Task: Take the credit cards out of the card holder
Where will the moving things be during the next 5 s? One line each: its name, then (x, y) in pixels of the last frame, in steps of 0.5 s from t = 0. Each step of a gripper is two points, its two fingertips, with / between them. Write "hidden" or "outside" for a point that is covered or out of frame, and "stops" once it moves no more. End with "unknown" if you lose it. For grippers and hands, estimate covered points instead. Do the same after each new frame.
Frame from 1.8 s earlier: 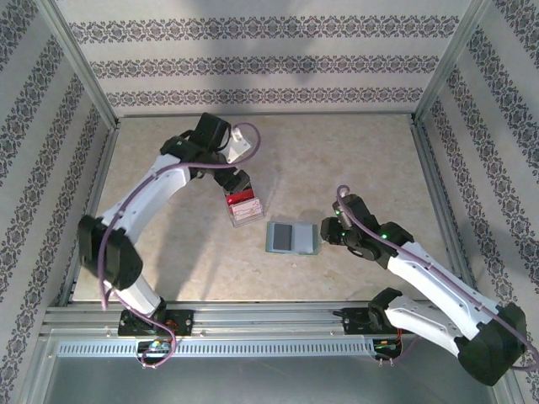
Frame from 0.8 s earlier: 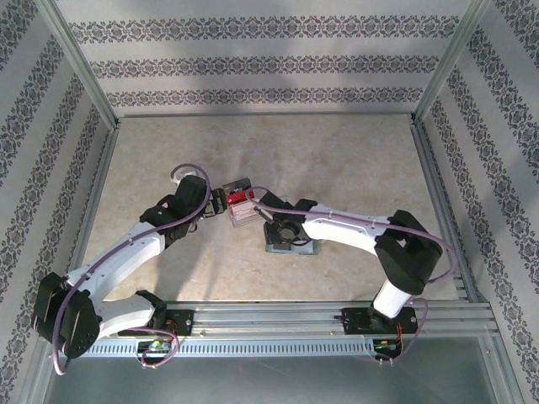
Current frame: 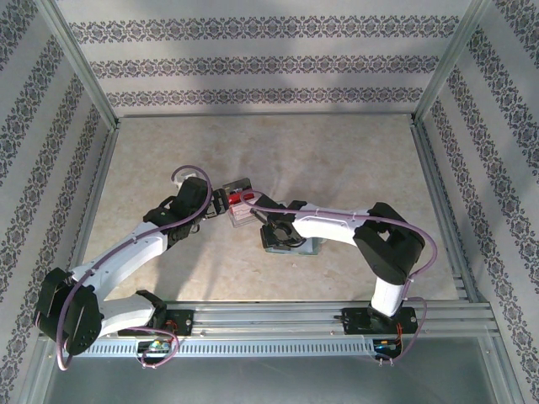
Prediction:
teal card holder: (292, 238) (292, 238) (291, 239) (290, 240) (290, 240) (290, 240) (295, 239) (301, 238) (307, 237) stops
robot's left gripper: (191, 206)/(220, 197) (191, 206)/(220, 197) (191, 205)/(220, 196) (192, 205)/(221, 197) (192, 205)/(221, 197) (192, 205)/(221, 197) (199, 201)/(228, 194) (242, 216)/(267, 218) (254, 214)/(279, 217) (260, 212)/(285, 215) (265, 217)/(289, 221)
robot's right gripper: (270, 240)/(287, 237) (272, 239)/(285, 237) (277, 237)/(283, 236) (275, 234)/(288, 232) (267, 243)/(286, 239) (271, 245)/(286, 242) (277, 237)/(288, 238) (288, 234)/(298, 237) (301, 233)/(311, 237) (305, 233)/(316, 238) (305, 229)/(314, 233)

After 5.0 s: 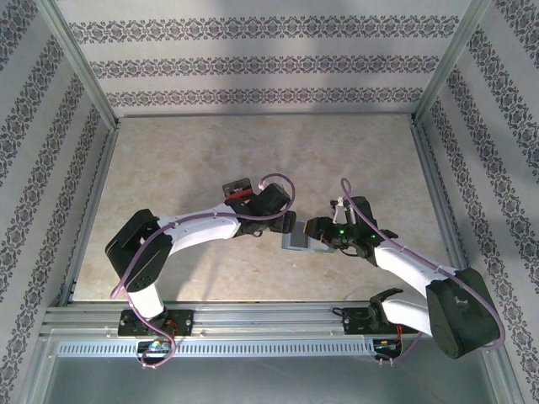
robot's left gripper: (265, 217)/(289, 221) (263, 217)/(283, 219) (252, 219)/(271, 219) (248, 222)/(267, 221) (256, 223)/(274, 223) (272, 225)/(282, 224) (278, 229)/(290, 227) (283, 226)/(290, 224) (294, 218)/(298, 217) (296, 218)/(296, 218) (290, 212)/(290, 212)
robot's right gripper: (305, 229)/(314, 233) (302, 237)/(312, 239) (291, 237)/(308, 237) (291, 237)/(306, 237) (296, 235)/(306, 237) (300, 234)/(309, 237) stops

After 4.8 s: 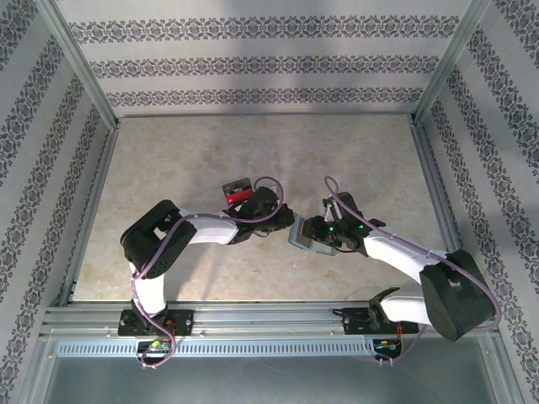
teal card holder: (314, 235) (309, 235) (303, 236) (300, 236) (298, 235) (299, 234) (301, 232) stops
robot's left gripper: (293, 218)/(293, 218) (283, 218)/(283, 218) (279, 219)/(279, 219) stops
robot's right gripper: (304, 230)/(313, 234) (292, 229)/(306, 231) (284, 231)/(299, 233) (282, 233)/(296, 235) (279, 236)/(296, 238) (280, 240)/(296, 241) (288, 237)/(300, 238) (291, 235)/(304, 237) (296, 230)/(309, 233) stops

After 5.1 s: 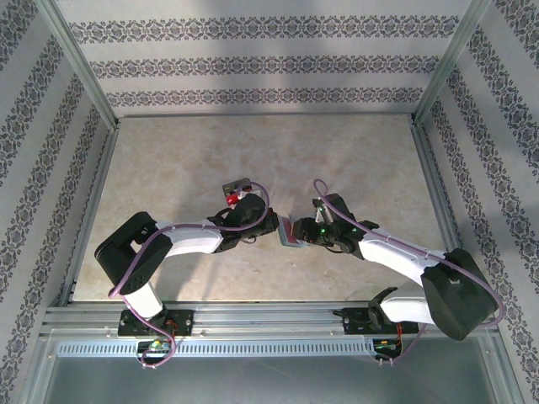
teal card holder: (303, 231) (303, 231) (303, 232) (302, 232) (293, 236) (293, 236) (292, 235) (290, 235) (287, 234) stops
robot's left gripper: (277, 220)/(277, 220) (277, 220)/(277, 220) (277, 220)/(277, 220) (277, 220)/(277, 220) (262, 224)/(271, 221) (265, 217)/(277, 214) (280, 228)/(288, 227) (286, 232)/(296, 230) (289, 229)/(302, 227) (285, 229)/(300, 227) (283, 229)/(298, 226)
robot's right gripper: (295, 230)/(305, 233) (299, 230)/(308, 232) (303, 228)/(313, 231) (303, 231)/(317, 234) (308, 229)/(322, 231) (308, 230)/(317, 231) (311, 236)/(315, 236) (308, 235)/(310, 235) (308, 235)/(309, 235) (307, 230)/(311, 232) (302, 232)/(309, 234)

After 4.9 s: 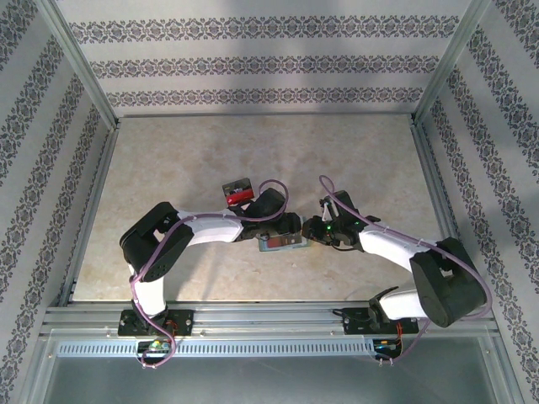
robot's left gripper: (284, 229)/(298, 227) (282, 228)/(297, 225) (280, 221)/(292, 220) (278, 227)/(290, 226) (283, 230)/(295, 228) (285, 230)/(292, 229) (284, 231)/(287, 230) (286, 231)/(287, 230) (285, 230)/(285, 230) stops

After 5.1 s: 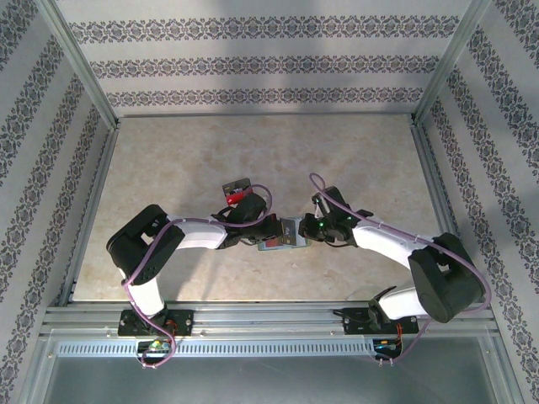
black credit card: (288, 231) (288, 231) (287, 231) (285, 231) (282, 231) (275, 228) (268, 211) (249, 192) (238, 187) stops
robot's left gripper: (282, 231)/(282, 231) (282, 230)/(282, 230) (280, 231)/(283, 231) (281, 232)/(281, 232) (277, 231)/(277, 231) (270, 229)/(270, 229) (265, 213)/(265, 213) (252, 189)/(252, 189) (234, 175)/(234, 175) (235, 182)/(235, 182) (236, 184)/(236, 184)
robot's right gripper: (301, 231)/(303, 231) (294, 230)/(296, 231) (293, 229)/(295, 230) (293, 230)/(295, 230) (294, 231)/(296, 231) (297, 233)/(299, 233) (306, 233)/(310, 234) (315, 221)/(327, 224) (318, 216)/(346, 222) (329, 215)/(358, 221) (330, 215)/(359, 222)

